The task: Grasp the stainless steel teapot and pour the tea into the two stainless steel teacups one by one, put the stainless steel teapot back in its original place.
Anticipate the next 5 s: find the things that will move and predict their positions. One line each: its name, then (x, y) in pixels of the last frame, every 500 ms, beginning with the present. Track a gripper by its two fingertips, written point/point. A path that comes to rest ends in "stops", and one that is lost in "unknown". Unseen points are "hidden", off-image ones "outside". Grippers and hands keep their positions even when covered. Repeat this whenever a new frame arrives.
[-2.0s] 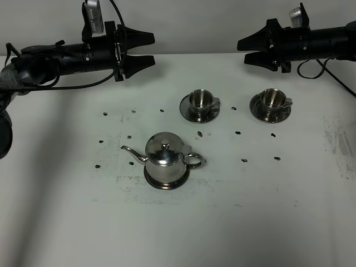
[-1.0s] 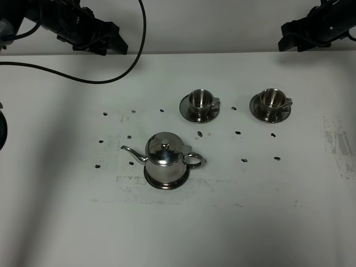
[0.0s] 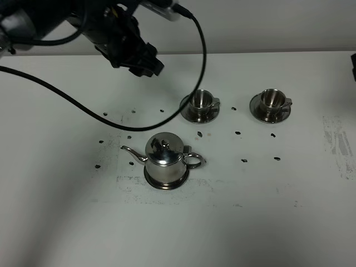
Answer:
left gripper: (156, 73)/(135, 71) (210, 116)/(192, 103) (210, 140)/(200, 121) (208, 148)/(204, 128) (209, 149)/(206, 129) (206, 154)/(204, 134) (206, 159)/(202, 140) (199, 168)/(195, 151) (195, 169)/(192, 159) (188, 178)/(188, 169) (178, 187)/(182, 179)

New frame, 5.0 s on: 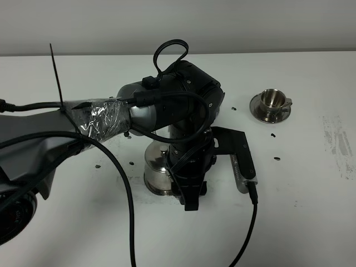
left gripper: (179, 186)/(182, 179) (175, 191)/(179, 182) (180, 211)/(180, 197) (188, 209)/(179, 196) (180, 205)/(173, 194) (165, 206)/(161, 195) (154, 206)/(152, 195) (149, 217)/(147, 201) (132, 194)/(117, 178) (147, 186)/(129, 170) (151, 186)/(133, 170)

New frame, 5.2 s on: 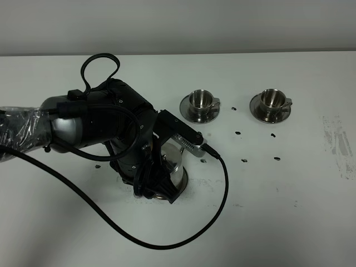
stainless steel teapot: (164, 169) (164, 169) (164, 169) (166, 166) (167, 160) (177, 140) (206, 108) (223, 80) (223, 67) (226, 62) (230, 63)
left gripper: (151, 187)/(133, 171) (152, 187)/(135, 172) (151, 188)/(136, 175) (150, 184)/(142, 177) (146, 175)/(142, 172) (154, 155)/(150, 151) (185, 119)/(182, 116) (203, 89)/(200, 85) (202, 72)/(200, 68) (204, 63)/(204, 59) (209, 60)/(209, 55)

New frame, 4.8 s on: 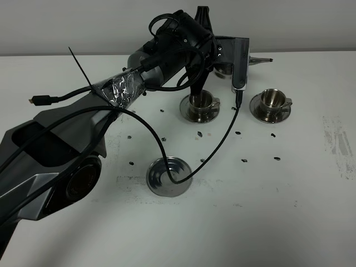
stainless steel teapot: (227, 61) (233, 64) (232, 65) (231, 67) (229, 68) (229, 69) (233, 71) (237, 71) (239, 70) (239, 68) (238, 67)
left gripper: (205, 60)/(205, 56) (212, 60)/(213, 55) (212, 60)/(213, 55) (211, 60)/(212, 56) (210, 61)/(212, 57) (210, 62)/(211, 57) (214, 61)/(216, 57) (218, 60)/(220, 56) (221, 58)/(223, 54) (221, 56)/(224, 52) (221, 55)/(224, 51)

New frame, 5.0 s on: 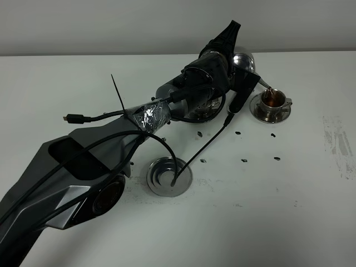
stainless steel teapot: (238, 67) (237, 66) (236, 65) (236, 65) (239, 66) (240, 65) (236, 69) (235, 65) (239, 74) (259, 114) (259, 121)
left gripper: (221, 55)/(224, 51) (220, 53)/(223, 49) (220, 52)/(223, 48) (220, 52)/(223, 48) (223, 52)/(226, 48) (224, 51)/(227, 47) (217, 58)/(220, 55) (215, 60)/(216, 55) (216, 75)/(216, 70) (235, 121)/(234, 116) (237, 130)/(235, 125)

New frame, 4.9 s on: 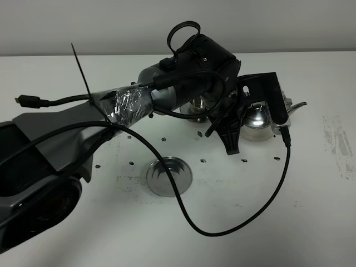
stainless steel teapot: (259, 119) (259, 133) (260, 138) (226, 104) (172, 82) (156, 74) (162, 74) (164, 71) (162, 66) (164, 63) (167, 67)
left gripper: (236, 127)/(235, 123) (238, 141)/(236, 137) (239, 146)/(238, 142) (204, 111)/(202, 106) (149, 87)/(148, 82) (133, 74)/(134, 70) (140, 68)/(142, 64) (144, 61)/(146, 57) (145, 54)/(148, 50) (148, 49)/(151, 45) (152, 51)/(156, 48)

